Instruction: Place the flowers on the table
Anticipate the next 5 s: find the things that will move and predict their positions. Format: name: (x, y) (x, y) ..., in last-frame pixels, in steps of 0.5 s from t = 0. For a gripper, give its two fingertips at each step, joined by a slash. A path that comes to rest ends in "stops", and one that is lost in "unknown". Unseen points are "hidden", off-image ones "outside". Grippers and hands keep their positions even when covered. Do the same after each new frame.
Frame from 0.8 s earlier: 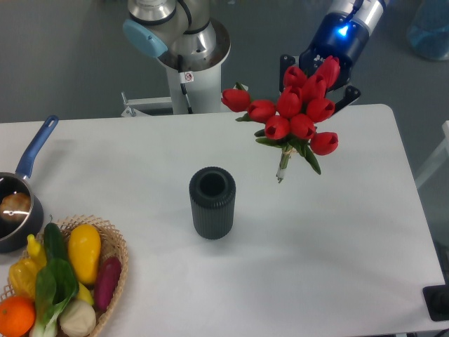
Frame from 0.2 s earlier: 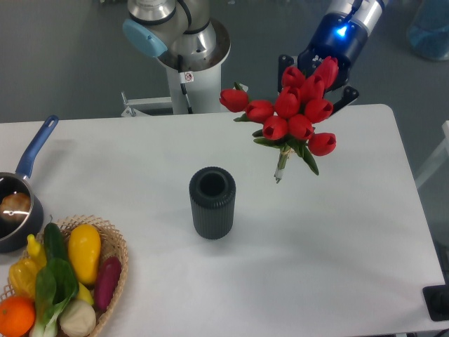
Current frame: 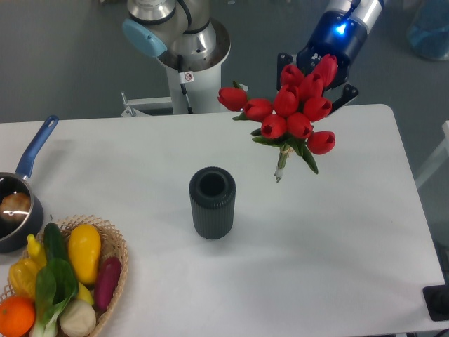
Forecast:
red tulip bouquet: (288, 118) (297, 119) (308, 131) (318, 148) (315, 178) (313, 202) (313, 216) (314, 229) (310, 238) (305, 241) (296, 247)
gripper: (298, 134)/(280, 124) (310, 132)/(291, 124) (323, 133)/(305, 127) (331, 141)/(315, 136) (327, 173)/(313, 168) (324, 192)/(310, 187) (328, 205)/(313, 202) (324, 208)/(308, 206) (321, 218)/(305, 216) (317, 219)/(301, 217) (310, 225)/(294, 223)

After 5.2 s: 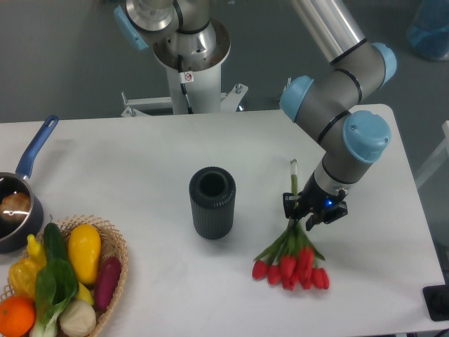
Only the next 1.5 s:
gripper: (308, 226)/(292, 224) (310, 227)/(289, 224) (334, 217)/(294, 211) (353, 198)/(307, 189)

